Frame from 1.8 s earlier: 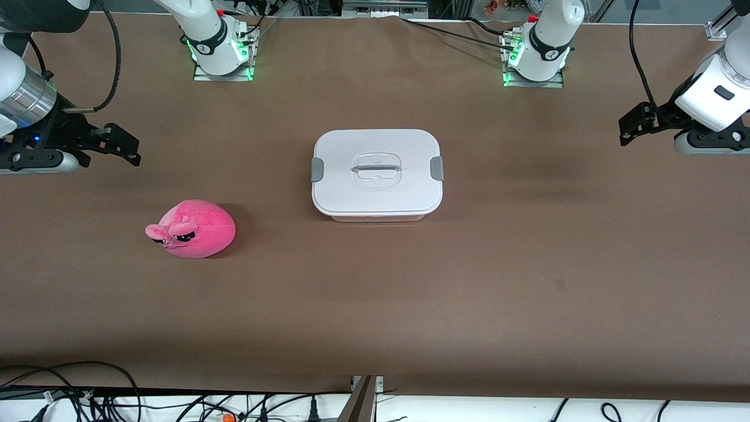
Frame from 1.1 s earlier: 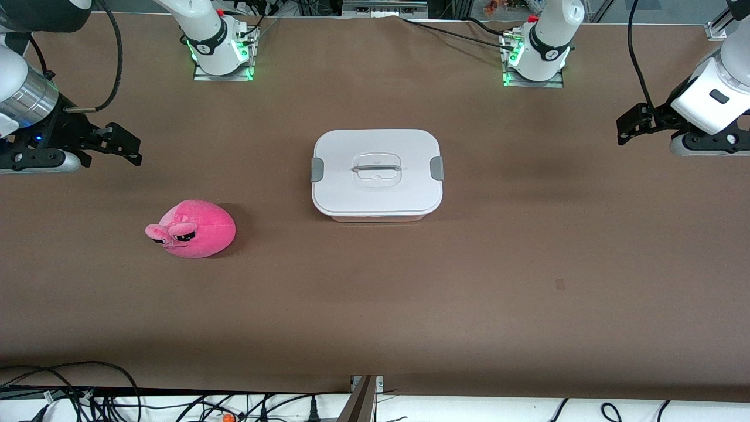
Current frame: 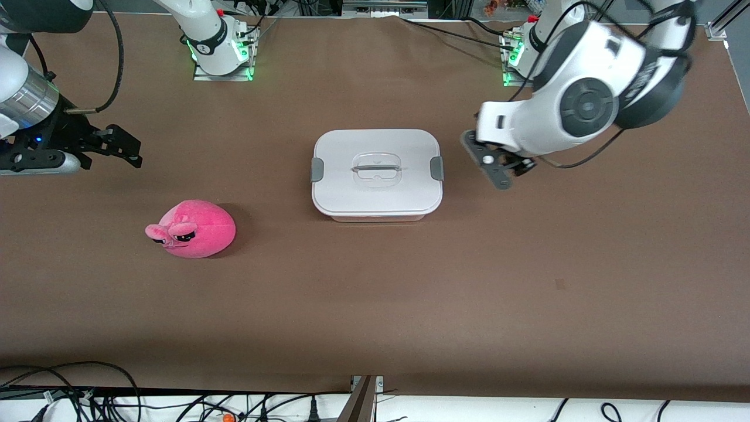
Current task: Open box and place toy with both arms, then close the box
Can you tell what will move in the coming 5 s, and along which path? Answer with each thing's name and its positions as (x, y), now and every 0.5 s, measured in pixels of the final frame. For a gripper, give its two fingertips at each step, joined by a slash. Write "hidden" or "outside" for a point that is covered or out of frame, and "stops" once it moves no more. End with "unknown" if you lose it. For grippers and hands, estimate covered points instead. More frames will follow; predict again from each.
white box lid with handle: (377, 172) (377, 172) (377, 172) (377, 173) (392, 173) (461, 173) (564, 183) (575, 185) stops
pink plush toy: (193, 229) (193, 229) (193, 229) (193, 229) (193, 229) (193, 229) (194, 230) (195, 232) (193, 227) (258, 211) (289, 193)
robot's left gripper: (479, 130)/(501, 162) (382, 142)/(395, 176) (373, 151)/(382, 182) (377, 166)/(380, 175) (378, 164)/(379, 166) (459, 168)/(460, 171) (576, 183)/(577, 186) stops
robot's right gripper: (91, 165)/(138, 164) (100, 180)/(146, 179) (119, 193)/(161, 192) (134, 210)/(172, 211) (145, 217)/(180, 218) (155, 221)/(188, 222) (171, 226)/(188, 226) (179, 228)/(182, 228) (174, 224)/(177, 223) (249, 203)/(251, 200) (329, 168)/(330, 166)

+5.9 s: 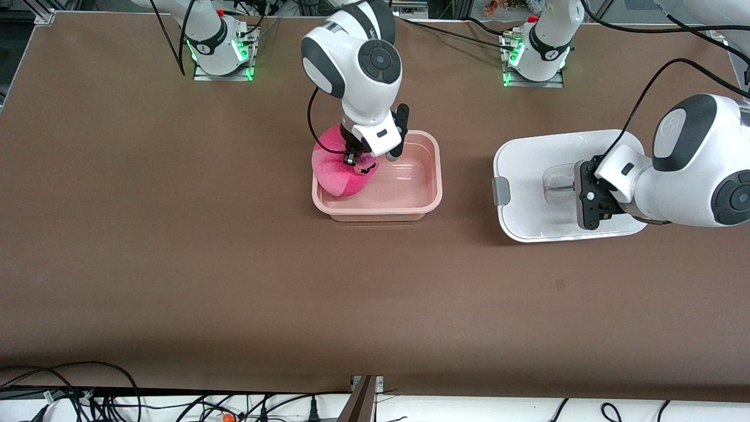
white box lid with handle: (570, 186) (568, 186) (567, 186) (565, 185) (563, 185) (561, 185) (552, 184) (463, 174) (384, 177) stops
pink plush toy: (345, 162) (352, 172) (360, 183) (370, 183) (374, 183) (376, 182) (377, 182) (377, 182) hidden hidden hidden
robot's left gripper: (578, 185)/(579, 188) (578, 185)/(578, 188) (576, 185)/(576, 188) (575, 185)/(575, 188) (574, 185)/(574, 188) (573, 185)/(573, 188) (564, 184)/(564, 187) (463, 165)/(463, 168) (384, 180)/(384, 183) (378, 177)/(378, 179) (384, 172)/(384, 175)
robot's right gripper: (348, 156)/(349, 153) (360, 172)/(361, 170) (364, 185)/(365, 182) (377, 191)/(381, 180) (362, 212)/(378, 185) (290, 226)/(320, 197) (170, 201)/(214, 177) (114, 173)/(161, 155) (100, 139)/(148, 131) (99, 139)/(147, 131) (82, 138)/(132, 131)

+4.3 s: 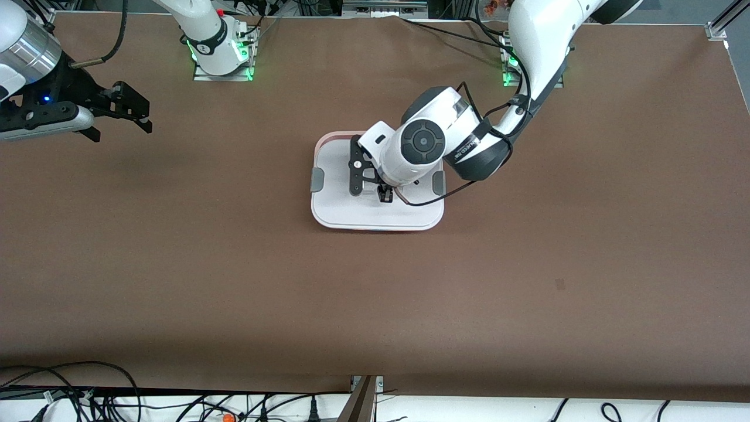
robot's left gripper: (380, 180)/(380, 182) (379, 176)/(379, 178) (386, 168)/(386, 171) (384, 171)/(384, 174) (379, 167)/(379, 170) (379, 167)/(379, 171) (399, 149)/(402, 174) (459, 121)/(492, 151) (559, 153)/(604, 170) (605, 164)/(654, 172) (623, 165)/(674, 168)
robot's right gripper: (100, 138)/(148, 130) (91, 140)/(141, 132) (79, 136)/(130, 129) (80, 134)/(131, 127) stops

